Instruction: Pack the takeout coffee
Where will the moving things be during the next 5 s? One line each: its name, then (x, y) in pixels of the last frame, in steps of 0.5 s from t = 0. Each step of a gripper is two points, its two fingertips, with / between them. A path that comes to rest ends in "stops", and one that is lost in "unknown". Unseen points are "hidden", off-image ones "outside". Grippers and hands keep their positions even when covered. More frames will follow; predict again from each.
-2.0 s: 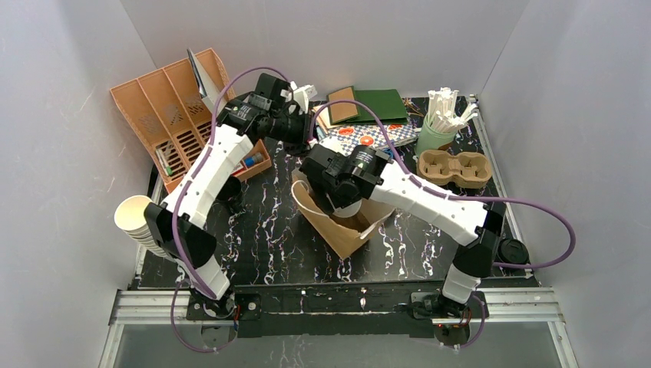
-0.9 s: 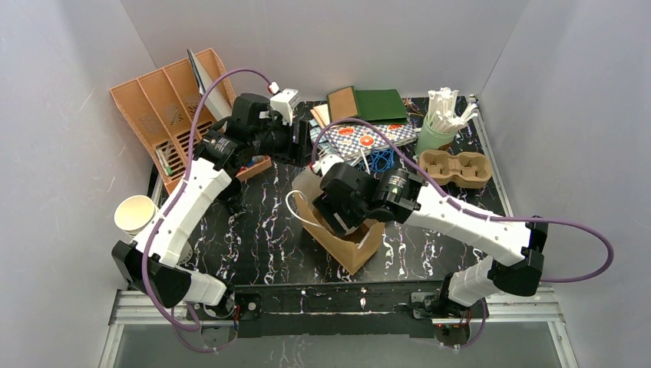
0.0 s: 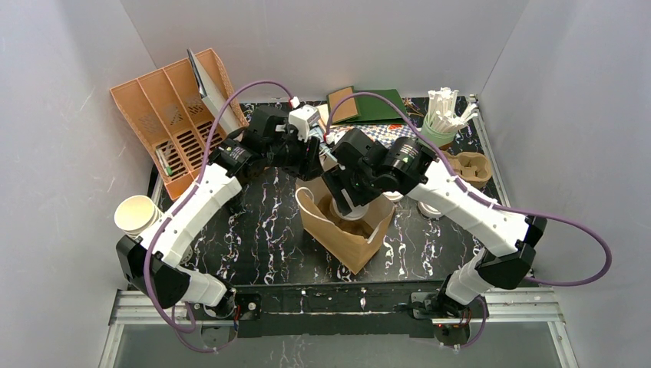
brown paper bag: (345, 223) (344, 213) (344, 200) (343, 195) (343, 190) (339, 187) (335, 184) (342, 195) (350, 206) stops
robot's left gripper: (312, 167)/(323, 172) (316, 171)/(317, 172) (321, 158)/(323, 159) (325, 153)/(326, 154) (324, 152)/(325, 152) (320, 149)/(322, 150) (316, 149)/(318, 149) (319, 153)/(321, 153) (321, 162)/(323, 163) (322, 171)/(323, 172) (322, 178)/(323, 179)
robot's right gripper: (341, 207)/(365, 193) (344, 215)/(366, 199) (345, 226)/(366, 208) (344, 216)/(366, 199) (346, 210)/(368, 194) (343, 204)/(364, 189) (336, 208)/(357, 193) (347, 217)/(367, 201) (341, 209)/(362, 193) (346, 197)/(368, 181) (340, 209)/(360, 193)

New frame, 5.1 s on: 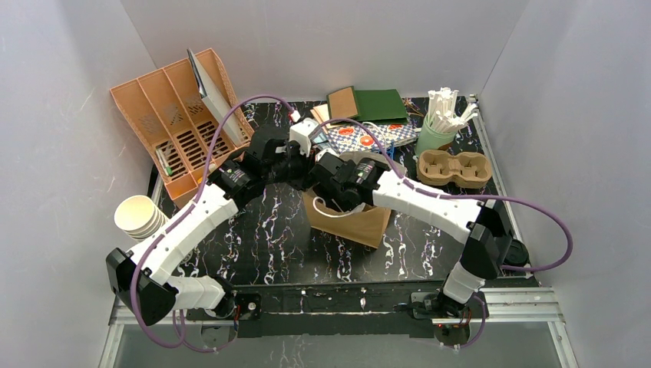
brown paper bag: (348, 201) (348, 196) (344, 191) (338, 186) (338, 184) (342, 183) (345, 183) (347, 183) (353, 183) (344, 176) (334, 183)
brown lidded coffee cup: hidden hidden hidden hidden hidden hidden hidden hidden hidden (417, 206) (404, 237)
brown pulp cup carrier: hidden (350, 207) hidden hidden hidden hidden hidden hidden hidden (343, 180) hidden
robot's left gripper: (322, 178)/(323, 179) (321, 158)/(322, 158) (320, 147)/(322, 148) (318, 146)/(320, 147) (320, 141)/(321, 142) (325, 139)/(326, 140) (329, 139)/(330, 140) (330, 138)/(331, 139) (335, 155)/(336, 156) (314, 158)/(316, 159) (277, 166)/(279, 166)
robot's right gripper: (340, 209)/(360, 193) (341, 204)/(362, 188) (338, 211)/(359, 193) (338, 211)/(358, 193) (344, 214)/(363, 198) (345, 207)/(365, 192) (345, 203)/(366, 189) (344, 201)/(365, 187) (344, 173)/(368, 162) (340, 132)/(366, 122) (393, 151)/(419, 156)

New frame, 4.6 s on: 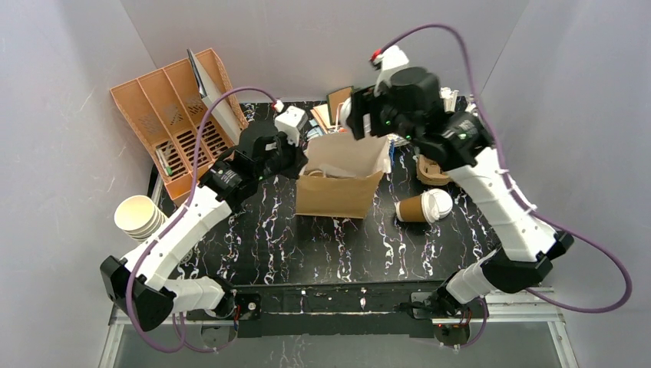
brown paper bag: (341, 177) (332, 184) (325, 191) (330, 191) (337, 192) (336, 187) (333, 179) (331, 176) (328, 171) (320, 167) (310, 164)
brown paper cup: (316, 178) (310, 186) (303, 193) hidden hidden hidden hidden hidden (374, 119) (381, 152) (393, 206)
brown lidded coffee cup: (417, 208) (402, 242) (387, 274) (352, 278) (321, 273) (311, 271) stops
white plastic lid: (354, 114) (368, 159) (380, 202) hidden hidden hidden hidden hidden (380, 202) stops
robot's left gripper: (307, 159)/(308, 160) (276, 167)/(277, 167) (285, 165)/(287, 166) (294, 161)/(296, 162) (307, 155)/(308, 156) (309, 153)/(310, 153) (300, 156)/(301, 156) (299, 158)/(300, 158) (293, 162)/(295, 162) (275, 147)/(276, 147) (260, 145)/(271, 144)
robot's right gripper: (349, 120)/(376, 111) (390, 156)/(418, 162) (359, 150)/(380, 143) (322, 182)/(327, 177) (323, 188)/(333, 178) (316, 190)/(332, 174) (318, 180)/(328, 171) (331, 171)/(331, 171) (357, 130)/(357, 130) (408, 155)/(408, 155) (404, 214)/(404, 214)

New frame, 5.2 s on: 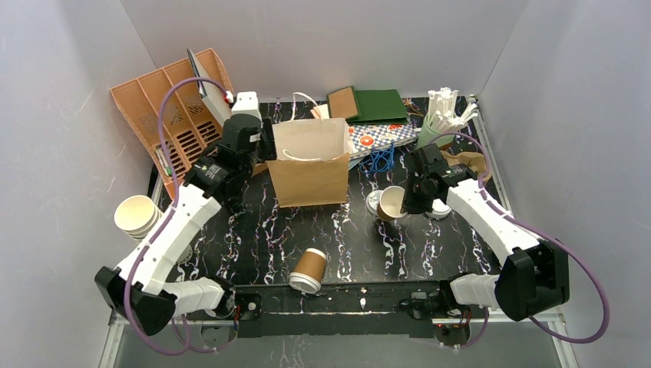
brown paper cup: (393, 203) (406, 205) (412, 205) stops
brown lidded coffee cup: (308, 270) (308, 270) (308, 270) (308, 270) (308, 270) (308, 268) (305, 256) (302, 245) (302, 246) (302, 246) (298, 237)
robot's left gripper: (251, 143)/(269, 141) (235, 171)/(267, 165) (242, 200)/(274, 190) (242, 215)/(274, 203) (241, 219)/(273, 205) (239, 221)/(271, 206) (237, 221)/(270, 206) (238, 221)/(270, 207) (244, 222)/(267, 211) stops
robot's right gripper: (403, 211)/(403, 211) (426, 214)/(426, 214) (415, 198)/(440, 212) (348, 237)/(375, 227) (310, 286)/(326, 259) (304, 287)/(318, 260) (306, 276)/(316, 256) (313, 233)/(319, 227) (299, 249)/(303, 242) (299, 250)/(300, 248) (303, 245)/(306, 241)

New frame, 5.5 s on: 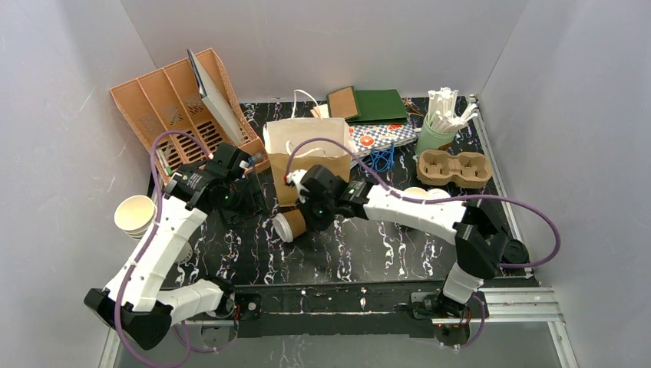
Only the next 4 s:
brown paper bag: (309, 162) (306, 162) (304, 162) (301, 153) (298, 153) (306, 156) (322, 152) (329, 162) (332, 171)
brown lidded coffee cup: (292, 225) (291, 219) (291, 214) (290, 213) (291, 211) (303, 215) (323, 228) (334, 249) (340, 266)
robot's left gripper: (247, 224)/(268, 215) (257, 235)/(279, 223) (262, 216)/(275, 208) (270, 211)/(281, 205) (276, 208)/(285, 204) (293, 203)/(301, 200) (321, 205)/(330, 203) (334, 214)/(343, 213) (306, 216)/(326, 219)
robot's right gripper: (308, 229)/(308, 229) (310, 219)/(333, 214) (302, 215)/(325, 215) (307, 197)/(316, 200) (305, 203)/(312, 205) (316, 201)/(319, 203) (327, 206)/(332, 208) (342, 206)/(363, 211) (339, 272)/(362, 260)

